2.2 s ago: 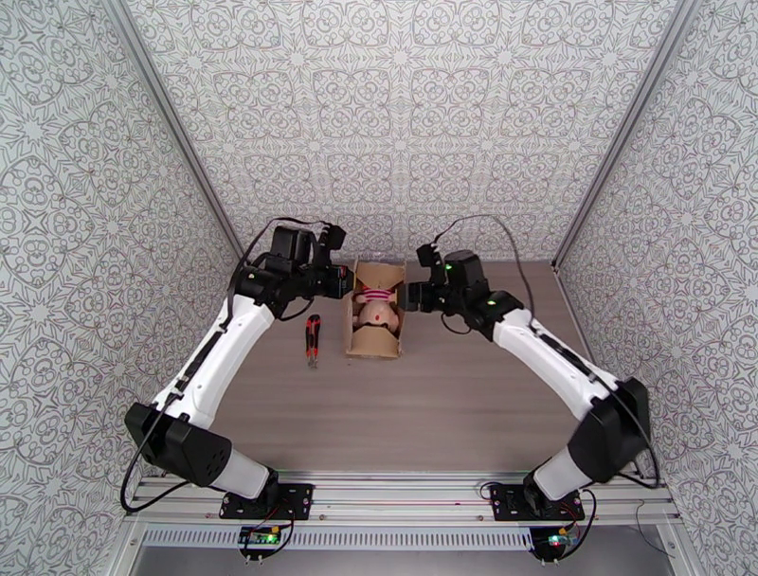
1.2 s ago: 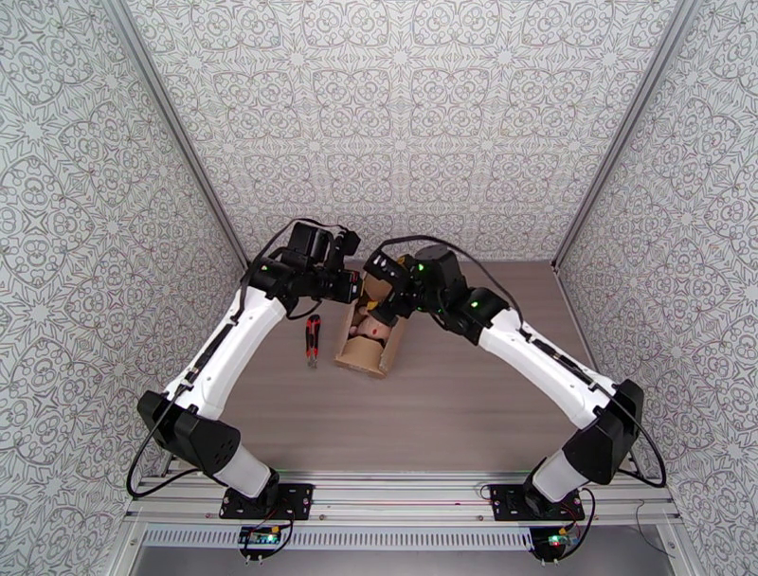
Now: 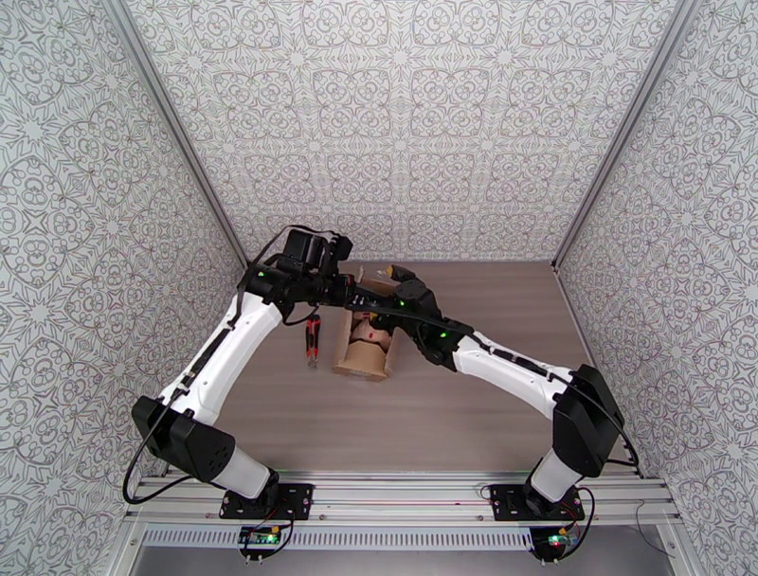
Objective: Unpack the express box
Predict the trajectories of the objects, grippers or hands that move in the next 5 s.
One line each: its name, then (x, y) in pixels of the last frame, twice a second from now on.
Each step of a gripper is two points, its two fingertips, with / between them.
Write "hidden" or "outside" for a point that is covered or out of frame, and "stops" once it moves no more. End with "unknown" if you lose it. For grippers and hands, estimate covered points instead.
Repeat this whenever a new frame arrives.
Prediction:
brown cardboard box: (371, 325) (370, 328) (369, 331) (367, 331) (363, 335) (362, 345) (358, 347) (352, 344) (352, 346) (356, 345) (358, 342)
plush doll in striped shirt: (372, 326) (372, 329) (371, 332) (369, 331) (364, 334) (366, 342) (362, 342) (356, 339) (356, 340) (358, 340) (362, 339)
right gripper: (370, 318)/(385, 271) (370, 322)/(386, 276) (369, 325)/(386, 279) (368, 320)/(384, 275) (371, 327)/(386, 279) (374, 335)/(384, 289) (376, 333)/(383, 296) (378, 327)/(384, 299) (386, 315)/(390, 296) (390, 300)/(395, 291) (392, 299)/(400, 286)

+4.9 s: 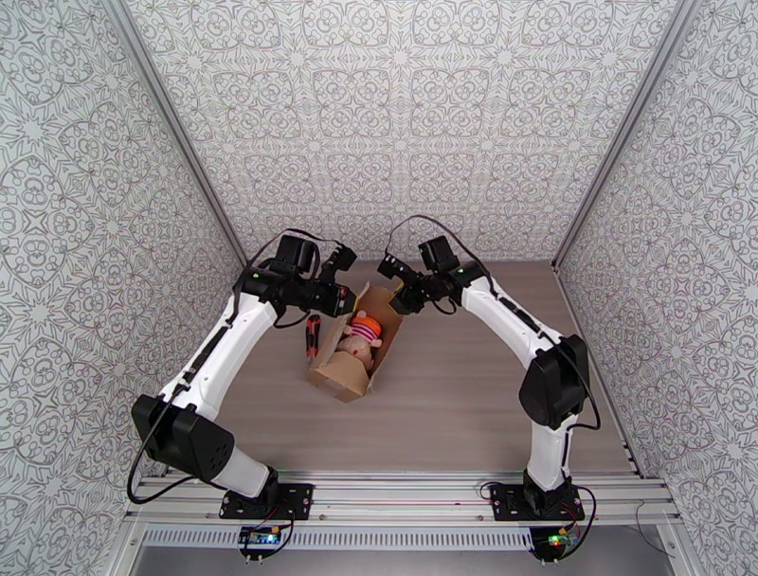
brown cardboard box: (356, 344) (368, 332) (355, 324) (354, 325) (352, 327) (351, 329) (348, 328) (350, 325) (352, 324) (358, 321) (356, 319)
plush doll in striped shirt: (360, 340) (374, 329) (362, 321) (358, 323) (356, 325) (353, 328) (351, 327) (353, 326) (355, 325) stops
left gripper: (358, 301)/(355, 306) (355, 293)/(354, 298) (355, 286)/(354, 290) (354, 287)/(353, 291) (354, 287)/(352, 292) (353, 287)/(352, 292) (354, 286)/(353, 291) (355, 286)/(354, 290) (355, 283)/(354, 288) (347, 280)/(346, 284) (345, 278)/(345, 283)
right gripper: (392, 302)/(398, 290) (393, 275)/(412, 255) (368, 280)/(384, 255) (357, 321)/(370, 299) (354, 338)/(366, 316) (354, 356)/(366, 331) (350, 366)/(363, 335) (348, 370)/(361, 336) (351, 372)/(362, 339) (348, 377)/(361, 344) (356, 389)/(364, 345)

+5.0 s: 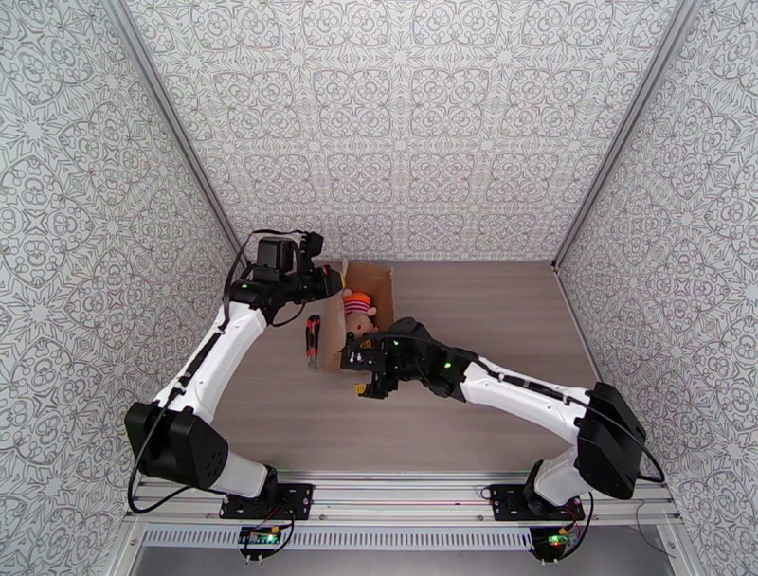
brown cardboard box: (356, 319) (363, 323) (360, 319) (361, 322) (377, 317) (393, 312) (400, 309) (400, 309) (401, 309) stops
plush doll in striped shirt: (358, 320) (362, 324) (358, 320) (359, 322) hidden hidden hidden hidden hidden hidden (404, 325)
left gripper: (345, 278)/(345, 283) (352, 288)/(351, 293) (356, 291)/(354, 295) (365, 298)/(362, 303) (372, 306)/(368, 311) (379, 314)/(374, 319) (379, 325)/(373, 319) (375, 338)/(367, 314) (379, 341)/(373, 309) (385, 334)/(382, 313) (394, 321)/(392, 312)
right gripper: (356, 389)/(364, 345) (353, 336)/(365, 318) (358, 342)/(367, 327) (365, 352)/(374, 335) (365, 353)/(380, 339) (366, 354)/(385, 343) (374, 353)/(395, 345) (389, 352)/(408, 344) (402, 345)/(421, 340) (407, 343)/(425, 338) (404, 339)/(422, 333)

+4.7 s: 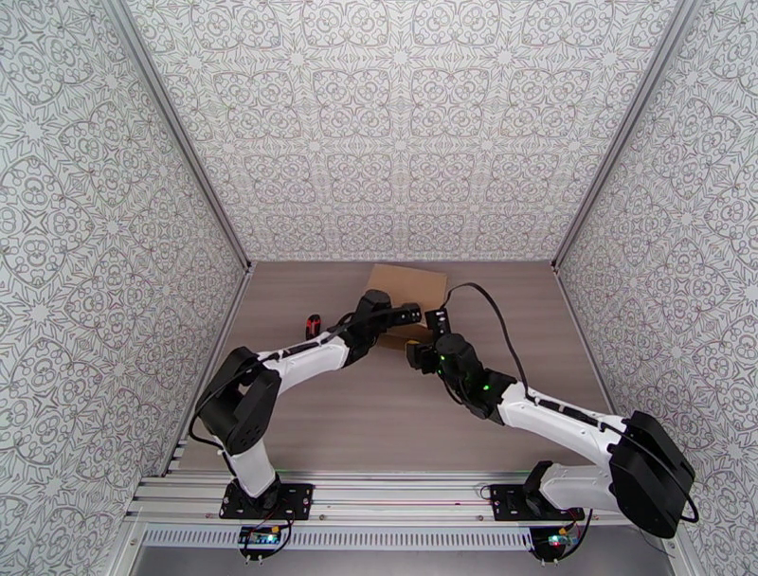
brown cardboard box: (405, 308) (404, 317) (398, 324) (393, 328) (390, 331) (388, 329) (387, 328) (380, 312) (365, 270) (365, 262) (364, 252)
plush doll in striped shirt: hidden (404, 325) (397, 326) (395, 329) (393, 330) (390, 328) (387, 325) (385, 324) hidden hidden hidden
left gripper: (386, 332)/(384, 315) (398, 315)/(396, 311) (396, 308)/(395, 306) (393, 309)/(391, 307) (388, 307)/(387, 304) (386, 304)/(385, 302) (384, 302)/(383, 299) (376, 293)/(374, 290) (358, 275)/(356, 269) (362, 264)/(359, 259) (364, 257)/(360, 252)
right gripper: (407, 344)/(425, 338) (402, 336)/(421, 331) (397, 333)/(419, 329) (395, 340)/(420, 336) (391, 344)/(415, 339) (383, 344)/(407, 336) (375, 344)/(399, 334) (369, 336)/(392, 325) (365, 313)/(385, 307) (363, 300)/(384, 297) (367, 293)/(387, 290)

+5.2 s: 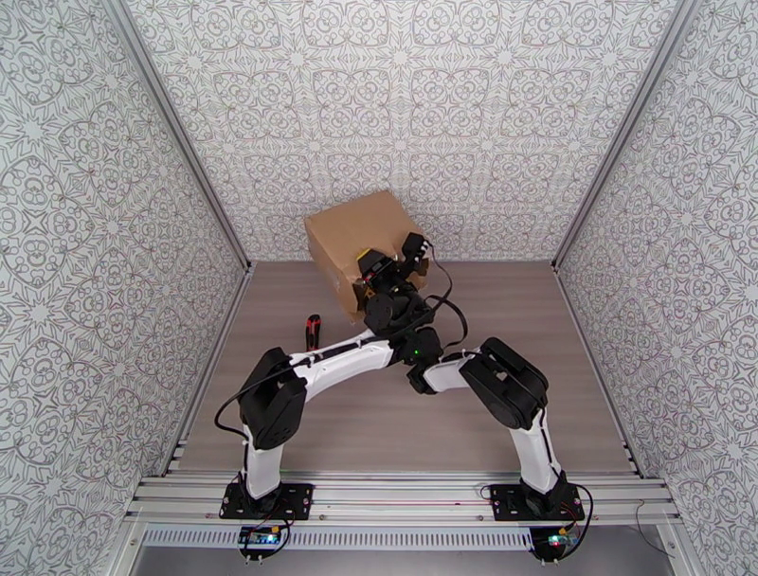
brown cardboard box: (364, 252) (372, 244) (380, 261) (387, 281) (388, 312) (368, 335) stops
left gripper: (362, 257)/(359, 252) (368, 251)/(365, 247) (374, 263)/(371, 258) (378, 273)/(375, 268) (375, 274)/(372, 269) (379, 298)/(370, 271) (355, 284)/(330, 251) (375, 301)/(352, 264) (390, 318)/(360, 288) (404, 335)/(369, 312) (429, 353)/(392, 334)
right gripper: (368, 294)/(388, 290) (375, 289)/(397, 287) (398, 317)/(418, 312) (417, 340)/(435, 334) (420, 345)/(437, 337) (420, 354)/(437, 343) (409, 344)/(426, 340) (416, 337)/(423, 314) (422, 348)/(429, 326) (429, 360)/(435, 337) (432, 366)/(437, 344)

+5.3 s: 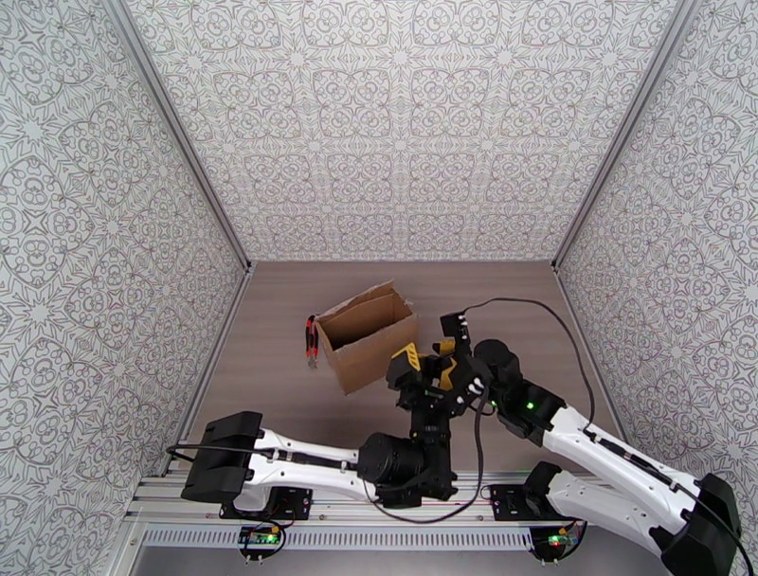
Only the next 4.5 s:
left gripper: (447, 363)/(411, 344) (412, 345)/(377, 333) (369, 339)/(331, 326) (325, 335)/(284, 320) (281, 330)/(237, 314) (271, 334)/(228, 318) (267, 338)/(224, 323) stops
right gripper: (431, 367)/(436, 345) (395, 333)/(417, 319) (379, 330)/(400, 319) (365, 329)/(382, 321) (352, 328)/(365, 322) (352, 343)/(364, 335) (344, 352)/(358, 344) (339, 352)/(354, 345) (337, 352)/(351, 345) (333, 349)/(344, 345)

